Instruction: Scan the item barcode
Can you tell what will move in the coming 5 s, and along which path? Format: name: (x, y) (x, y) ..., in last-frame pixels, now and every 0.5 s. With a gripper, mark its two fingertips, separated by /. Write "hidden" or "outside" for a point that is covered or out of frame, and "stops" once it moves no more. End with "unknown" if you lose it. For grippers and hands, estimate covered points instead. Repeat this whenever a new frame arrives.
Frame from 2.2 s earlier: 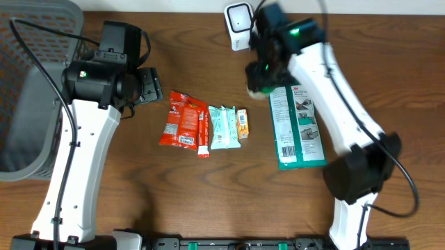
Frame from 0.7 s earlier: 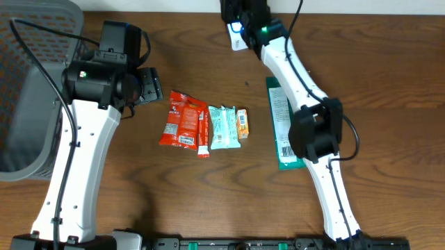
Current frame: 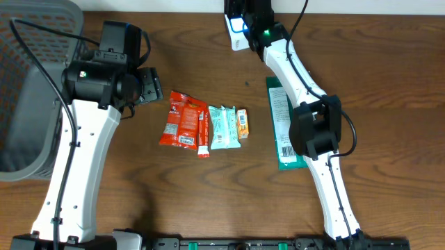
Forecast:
small jar with green lid: hidden hidden hidden (369, 72) (377, 105) stops
robot's right gripper: outside outside (326, 7)/(350, 12) (360, 68)/(380, 76) (367, 101)/(385, 111) (370, 92)/(401, 107) (347, 73)/(375, 82) (275, 83)/(297, 82) (228, 109)/(228, 109) (231, 115)/(231, 115) (234, 125)/(234, 125)

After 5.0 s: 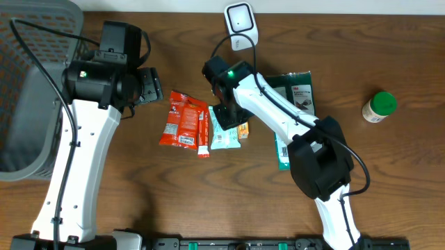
small orange box: (242, 124) (258, 124) (258, 124) (258, 124) (258, 124) (252, 92) (244, 51) (236, 10) (238, 12) (240, 14) (245, 17)
robot's right gripper: (234, 125)/(234, 125) (254, 119)/(254, 119) (246, 121)/(258, 118) (243, 120)/(253, 118) (249, 125)/(255, 124) (248, 116)/(248, 116) (253, 76)/(253, 76) outside outside (245, 11)/(245, 11) (244, 17)/(244, 17)

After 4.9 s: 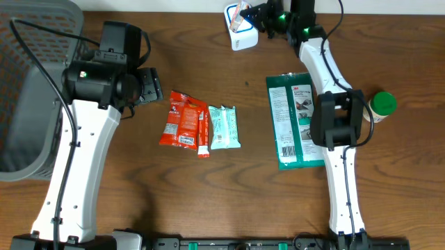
small jar with green lid: (379, 107) (379, 107) (379, 107) (379, 107) (379, 107) hidden hidden hidden (396, 111) hidden hidden
small orange box: (238, 17) (270, 20) (317, 76) (329, 104) (342, 116) (357, 118) (369, 119) stops
green and white 3M packet: (296, 120) (296, 120) (296, 120) (296, 120) (296, 120) (296, 120) (296, 120) (296, 120) (291, 120) (286, 120) (285, 120)
robot's left gripper: (119, 94)/(150, 88) (119, 95)/(150, 88) (119, 95)/(150, 88) (119, 95)/(150, 88) (119, 95)/(150, 88) (119, 95)/(150, 88) (119, 95)/(150, 88) (119, 95)/(150, 88) (119, 95)/(150, 88) (119, 94)/(150, 88) (150, 79)/(172, 75)
robot's right gripper: (243, 14)/(243, 14) (275, 18)/(275, 18) (316, 74)/(316, 74) (324, 102)/(324, 102) (337, 115)/(337, 115) (359, 116)/(359, 116) (354, 118)/(368, 118) (319, 106)/(339, 110) (296, 124)/(315, 128) (292, 126)/(310, 129) (302, 121)/(320, 127)

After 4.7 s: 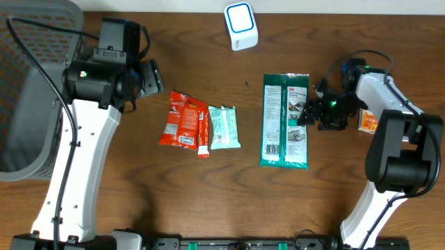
green and white 3M packet: (285, 120) (285, 120) (281, 120) (278, 120) (273, 121) stops
robot's left gripper: (120, 85)/(151, 78) (195, 87)/(197, 87) (256, 107)/(257, 107) (267, 122)/(268, 122) (267, 122)/(268, 122) (253, 112)/(254, 112) (248, 117)/(249, 117) (251, 118)/(252, 118) stops
robot's right gripper: (299, 123)/(317, 128) (301, 121)/(317, 126) (296, 119)/(308, 123) (288, 121)/(297, 124) (285, 121)/(293, 125) (285, 121)/(293, 125) (285, 121)/(293, 125) (281, 123)/(286, 125) (275, 124)/(280, 125) (275, 125)/(279, 126) (274, 130)/(278, 131)

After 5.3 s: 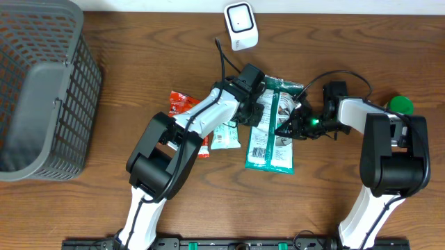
green and white 3M packet: (275, 124) (289, 98) (302, 72) (289, 50) (288, 17) hidden (251, 7) (247, 13) (243, 19) (241, 22) hidden
robot's left gripper: (250, 119)/(253, 120) (221, 84)/(234, 87) (133, 75)/(161, 72) (113, 77)/(145, 71) (105, 80)/(142, 70) stops
robot's right gripper: (277, 133)/(277, 133) (283, 124)/(283, 124) (301, 84)/(301, 84) (285, 64)/(285, 64) (280, 13)/(280, 13) outside outside (228, 6)/(228, 6) (220, 20)/(220, 20) (220, 16)/(220, 16) (227, 16)/(227, 16)

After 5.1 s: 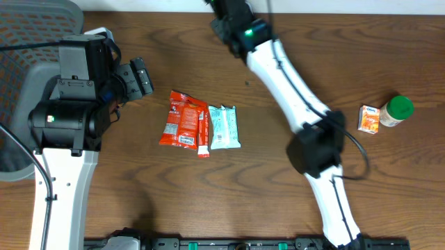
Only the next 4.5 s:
small jar with green lid: (396, 111) hidden hidden hidden hidden (396, 111) (396, 111) (407, 112) stops
small orange box: (369, 119) (369, 119) (369, 119) (369, 119) (369, 119) hidden hidden hidden hidden (385, 123)
green and white 3M packet: hidden (318, 61) (322, 87) (321, 108) (321, 108) (321, 108) (337, 110) (352, 114) stops
robot's right gripper: (233, 13)/(233, 13) (308, 53)/(308, 53) (321, 103)/(321, 103) (319, 108)/(343, 107) (302, 98)/(307, 98) (284, 110)/(284, 110) (313, 114)/(313, 114) (332, 117)/(332, 117) (301, 103)/(308, 103) (236, 117)/(257, 113)

